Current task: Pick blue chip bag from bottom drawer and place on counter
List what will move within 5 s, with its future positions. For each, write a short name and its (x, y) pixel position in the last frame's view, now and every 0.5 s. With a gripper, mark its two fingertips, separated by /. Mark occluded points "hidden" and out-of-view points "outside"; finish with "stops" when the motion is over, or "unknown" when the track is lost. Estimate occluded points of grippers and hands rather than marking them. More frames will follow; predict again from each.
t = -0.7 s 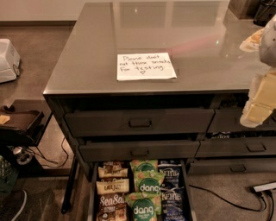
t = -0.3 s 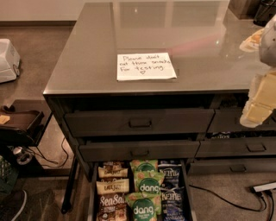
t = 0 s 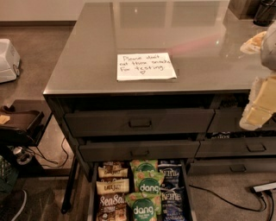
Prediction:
robot gripper: (241, 50)/(246, 127) (219, 76)/(223, 151) (193, 105)/(195, 174) (178, 128)/(179, 191) (174, 140)/(177, 199) (174, 147)/(181, 201) (174, 158)/(182, 206) (174, 166)/(182, 211) (177, 171)/(187, 215) (181, 177)/(191, 219) (181, 178)/(191, 219)

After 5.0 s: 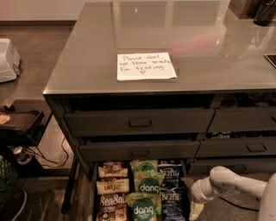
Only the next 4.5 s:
robot gripper: (181, 178)/(191, 219) (179, 181)/(190, 219) (177, 182)/(187, 219) (174, 184)/(184, 219) (171, 185)/(180, 219) (172, 183)/(179, 219) (172, 185)/(178, 219) (173, 189)/(175, 214) (173, 192)/(175, 211) (175, 195)/(176, 211)

